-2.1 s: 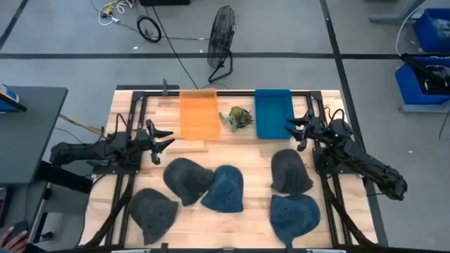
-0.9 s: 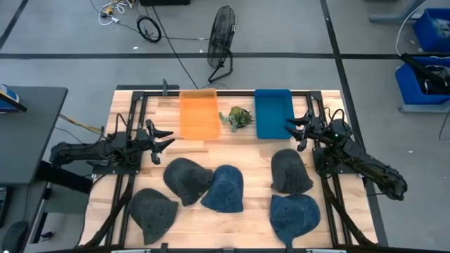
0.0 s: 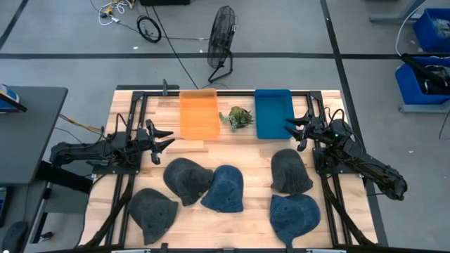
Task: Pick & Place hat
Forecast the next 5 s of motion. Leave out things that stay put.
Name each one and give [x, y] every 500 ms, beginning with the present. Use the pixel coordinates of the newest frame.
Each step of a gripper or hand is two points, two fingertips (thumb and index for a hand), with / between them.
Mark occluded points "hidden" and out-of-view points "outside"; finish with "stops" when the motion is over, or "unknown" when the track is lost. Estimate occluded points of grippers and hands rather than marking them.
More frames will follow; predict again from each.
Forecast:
dark gray cap: [188, 181] [188, 181] [188, 181] [188, 181] [188, 181] [188, 181] [188, 180] [188, 180] [191, 170] [197, 136] [198, 110]
robot's left gripper: [174, 133]/[175, 139] [173, 133]/[175, 139] [166, 124]/[168, 131] [169, 118]/[170, 124] [187, 128]/[188, 134] [188, 152]/[189, 158] [187, 166]/[189, 170] [190, 168]/[191, 173] [194, 171]/[194, 171] [201, 124]/[201, 124] [203, 102]/[203, 102]

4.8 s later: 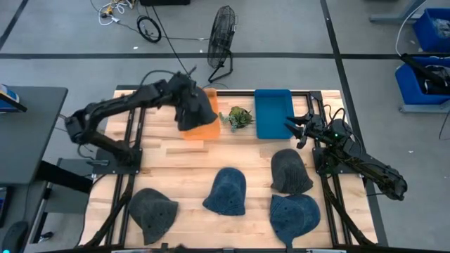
dark gray cap: [290, 172] [290, 172] [290, 172] [290, 172] [290, 172] [290, 172] [290, 172] [290, 172] [290, 172] [282, 173] [254, 141]
hand on the left: outside [180, 247]/[181, 232] [183, 248]/[182, 236] [186, 249]/[182, 239] [188, 249]/[182, 242] outside outside outside outside outside outside
robot's left gripper: [198, 104]/[198, 104] [203, 103]/[203, 104] [198, 96]/[196, 100] [200, 102]/[197, 105] [204, 96]/[203, 99] [204, 106]/[205, 109] [215, 109]/[216, 112] [208, 99]/[209, 101] [206, 101]/[208, 103] stops
robot's right gripper: [284, 123]/[286, 117] [284, 123]/[286, 118] [284, 123]/[286, 118] [284, 123]/[286, 118] [284, 123]/[286, 118] [283, 128]/[284, 121] [284, 138]/[283, 131] [279, 167]/[279, 159] [296, 173]/[301, 165] [297, 172]/[299, 169] [263, 149]/[263, 149]

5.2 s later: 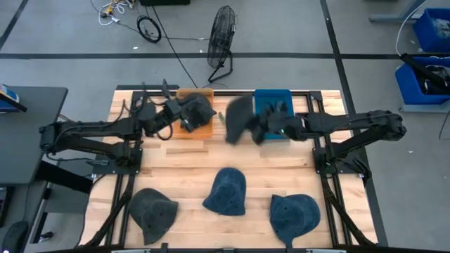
dark gray cap: [240, 119] [205, 105] [204, 105] [221, 99] [220, 98] [216, 94] [219, 102] [218, 103] [212, 102] [204, 108] [196, 111]
robot's left gripper: [196, 97]/[198, 99] [177, 86]/[180, 88] [180, 90]/[182, 93] [197, 111]/[198, 113] [211, 107]/[215, 117] [204, 97]/[211, 105] [204, 96]/[208, 101] [206, 98]/[206, 98] [198, 98]/[198, 98] [190, 105]/[190, 105] [184, 110]/[185, 111]
robot's right gripper: [253, 115]/[253, 115] [219, 101]/[219, 101] [215, 101]/[215, 101] [241, 98]/[241, 98] [233, 95]/[234, 95] [230, 101]/[230, 101] [227, 113]/[227, 112] [229, 111]/[229, 110] [232, 111]/[235, 104] [244, 116]/[247, 109] [245, 117]/[247, 110]

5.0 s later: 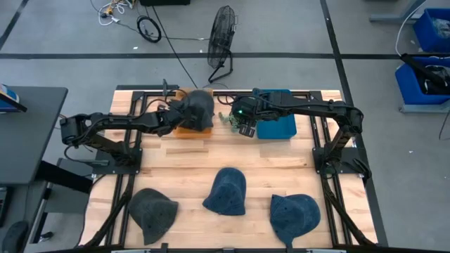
dark gray cap: [153, 214] [153, 214] [153, 214] [153, 214] [153, 214] [153, 214] [154, 215] [163, 193] [180, 146] [193, 112] [196, 114]
robot's left gripper: [184, 110]/[185, 111] [181, 108]/[187, 111] [188, 119]/[191, 125] [177, 138]/[178, 144] [161, 176]/[163, 181] [160, 199]/[162, 205] [159, 202]/[159, 207] [162, 189]/[162, 190] [181, 122]/[181, 122] [194, 107]/[194, 107] [198, 116]/[198, 117]
robot's right gripper: [245, 117]/[247, 110] [246, 117]/[248, 110] [253, 120]/[255, 113] [256, 119]/[258, 112] [246, 132]/[247, 126] stops

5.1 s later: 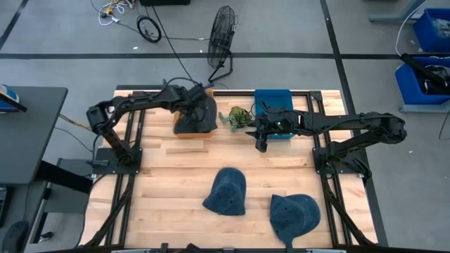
blue denim cap: [226, 193] [226, 193] [226, 193] [226, 193] [226, 193] [226, 193] [226, 193] [227, 193] [228, 190] [234, 184] [244, 172]
robot's left gripper: [198, 116]/[198, 116] [195, 108]/[194, 112] [200, 105]/[198, 112] [196, 106]/[195, 114] [195, 104]/[196, 112] [194, 119]/[195, 125] [197, 122]/[198, 128] stops
robot's right gripper: [246, 133]/[247, 126] [246, 133]/[247, 126] [246, 133]/[248, 126] [247, 134]/[248, 127] [248, 135]/[250, 128] [247, 142]/[248, 135] [232, 175]/[231, 168] [228, 193]/[227, 186] [232, 187]/[231, 180] [235, 179]/[235, 178] [254, 155]/[254, 154]

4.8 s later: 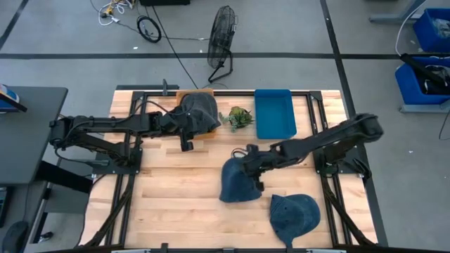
blue denim cap: [240, 181] [251, 159] [261, 137] [272, 115] stops
robot's left gripper: [198, 124]/[199, 130] [199, 123]/[200, 130] [200, 123]/[201, 129] [200, 124]/[201, 131] [201, 128]/[202, 135] [202, 131]/[202, 137] [202, 132]/[203, 139] [203, 141]/[203, 148] stops
robot's right gripper: [241, 173]/[241, 173] [275, 123]/[275, 123] [281, 105]/[281, 105] [275, 109]/[275, 109] [270, 111]/[270, 108] [272, 114]/[273, 109] [275, 160]/[275, 155] [293, 195]/[297, 192] [294, 203]/[298, 202] [294, 208]/[298, 206] [293, 206]/[294, 206]

